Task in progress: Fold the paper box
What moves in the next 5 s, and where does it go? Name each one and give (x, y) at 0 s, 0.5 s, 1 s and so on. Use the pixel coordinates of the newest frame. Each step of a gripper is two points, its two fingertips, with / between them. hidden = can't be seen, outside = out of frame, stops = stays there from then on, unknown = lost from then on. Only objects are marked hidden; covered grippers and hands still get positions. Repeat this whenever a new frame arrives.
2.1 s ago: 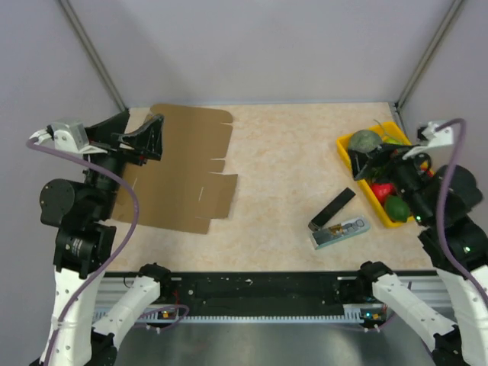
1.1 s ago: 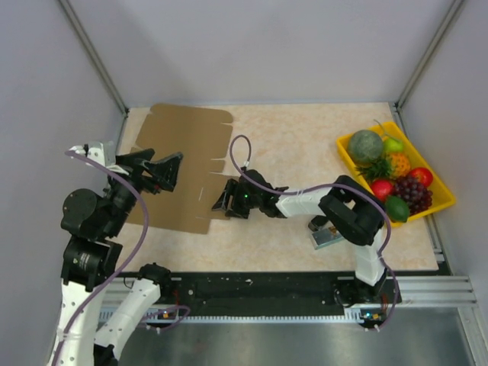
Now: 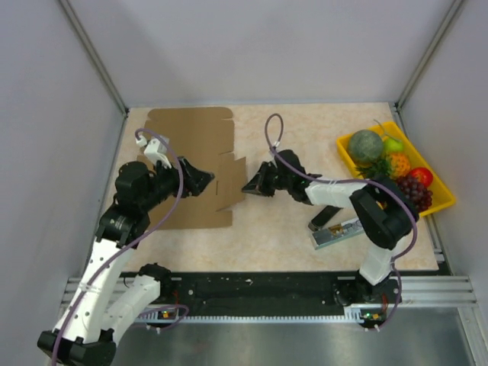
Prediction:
brown cardboard box blank: (188, 168) (188, 156) (192, 155) (185, 160) (192, 120) (204, 143) (221, 174) (223, 178) (219, 180) (217, 180) (212, 171)
robot's left gripper: (196, 174)/(212, 174) (198, 219)/(203, 200) (196, 208)/(189, 192) (190, 194)/(190, 194) (174, 142)/(174, 142) (186, 159)/(187, 159) (211, 172)/(211, 172) (221, 175)/(221, 175) (220, 178)/(220, 178) (212, 182)/(212, 182) (204, 162)/(211, 175)
robot's right gripper: (242, 190)/(242, 190) (243, 169)/(243, 169) (246, 171)/(246, 171) (255, 183)/(266, 188) (279, 152)/(299, 138) (279, 144)/(299, 113) (252, 137)/(265, 98) (253, 170)/(253, 141) (248, 171)/(247, 146) (241, 165)/(240, 153) (241, 164)/(241, 164)

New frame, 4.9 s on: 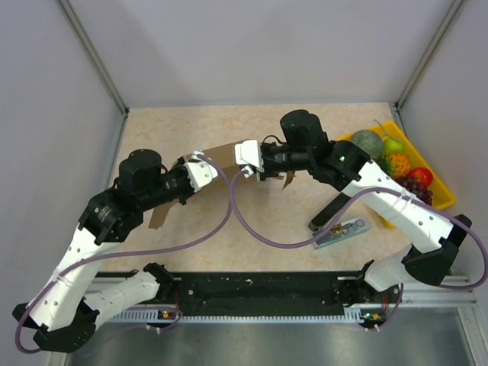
brown cardboard box blank: (213, 172) (204, 161) (195, 150) (230, 194) (245, 200) (248, 203) (253, 200) (254, 199) (243, 193) stops
robot's left gripper: (208, 173)/(209, 177) (93, 142)/(135, 163) (40, 148)/(81, 176) (205, 139)/(231, 148) (217, 116)/(233, 123) (230, 116)/(235, 122) (239, 118)/(240, 118) (246, 115)/(246, 115) (250, 117)/(252, 118) (225, 95)/(229, 95) (227, 106)/(229, 106)
robot's right gripper: (241, 164)/(241, 164) (232, 148)/(232, 148) (268, 112)/(268, 112) (287, 156)/(287, 156) (287, 156)/(287, 156) (289, 154)/(289, 154) (287, 144)/(290, 141) (276, 134)/(276, 134) (268, 133)/(268, 132) stops

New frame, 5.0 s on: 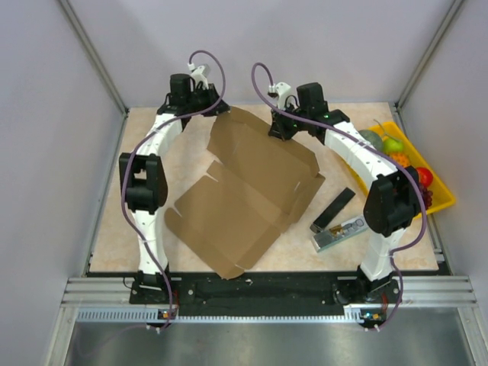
brown cardboard box blank: (244, 193) (243, 192) (236, 185) (236, 193) (236, 200) (241, 202) (242, 202) stops
robot's left gripper: (228, 108)/(230, 107) (229, 119)/(231, 119) (238, 118)/(239, 119) (247, 128)/(248, 128) (242, 131)/(246, 131) (200, 150)/(204, 148) (200, 163)/(205, 161) (202, 163)/(202, 163) (208, 170)/(208, 170) (211, 170)/(211, 170) (199, 170)/(213, 162)
robot's right gripper: (269, 134)/(269, 134) (269, 133)/(269, 133) (269, 131)/(269, 131) (262, 137)/(262, 137) (266, 141)/(266, 141) (273, 145)/(273, 145) (272, 145)/(272, 145) stops

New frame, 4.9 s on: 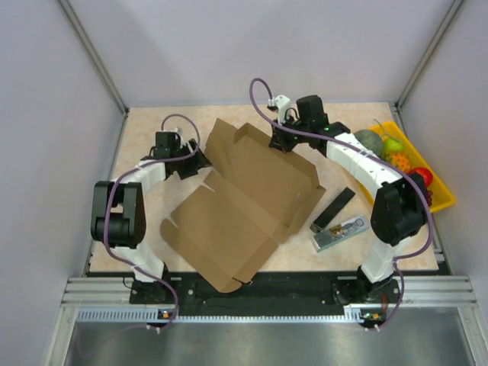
brown cardboard box blank: (242, 204) (258, 194) (261, 200) (263, 204) (264, 205) (269, 208) (263, 211) (256, 212) (243, 214) (238, 213) (235, 207)
robot's left gripper: (198, 172)/(211, 164) (217, 174)/(226, 169) (232, 174)/(235, 174) (212, 175)/(226, 172) (219, 181)/(225, 179) (233, 184)/(233, 184) (236, 187)/(238, 187) (236, 181)/(242, 181) (231, 177)/(239, 176) (215, 166)/(227, 166) (219, 149)/(228, 152)
robot's right gripper: (270, 145)/(270, 145) (275, 132)/(275, 132) (274, 141)/(274, 141) (275, 141)/(275, 141) (275, 141)/(275, 141) (276, 142)/(276, 142) (276, 147)/(277, 147) (270, 145)/(270, 145) (260, 152)/(260, 152) stops

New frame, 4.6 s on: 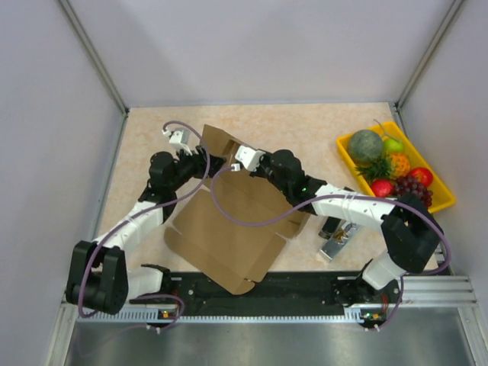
brown cardboard box blank: (236, 211) (234, 206) (233, 201) (236, 198) (237, 198) (238, 202) (237, 208) (237, 210) stops
robot's left gripper: (213, 158)/(225, 158) (224, 149)/(231, 152) (231, 140)/(231, 140) (229, 140)/(236, 142) (202, 147)/(205, 146) (205, 161)/(208, 160) (205, 169)/(207, 167) (198, 163)/(201, 162) (209, 177)/(209, 177) (218, 176)/(219, 176) (184, 152)/(190, 150)
robot's right gripper: (259, 152)/(259, 152) (257, 150)/(257, 150) (254, 145)/(257, 141) (262, 142)/(262, 142) (260, 142)/(261, 142) (257, 144)/(257, 144) (243, 160)/(243, 160) (245, 161)/(245, 161) stops

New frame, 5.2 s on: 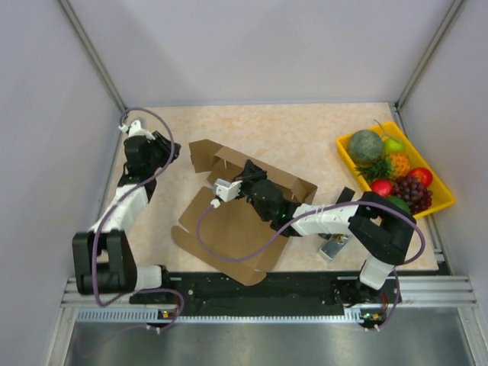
brown cardboard box blank: (239, 213) (240, 213) (241, 214) (237, 217) (238, 218) (240, 218) (244, 219) (252, 210) stops
robot's left gripper: (174, 149)/(179, 145) (195, 149)/(198, 147) (206, 159)/(207, 158) (215, 159)/(216, 158) (219, 167)/(224, 167) (220, 173)/(226, 174) (218, 171)/(223, 171) (222, 155)/(227, 157) (220, 161)/(226, 161) (216, 168)/(224, 169) (216, 166)/(226, 168)
robot's right gripper: (247, 161)/(247, 161) (248, 161)/(248, 161) (248, 160)/(248, 160) (255, 160)/(255, 160) (256, 161)/(256, 161) (253, 163)/(253, 163) (252, 161)/(252, 161) (255, 148)/(255, 148) (255, 150)/(255, 150) (251, 156)/(251, 156) (251, 156)/(251, 156)

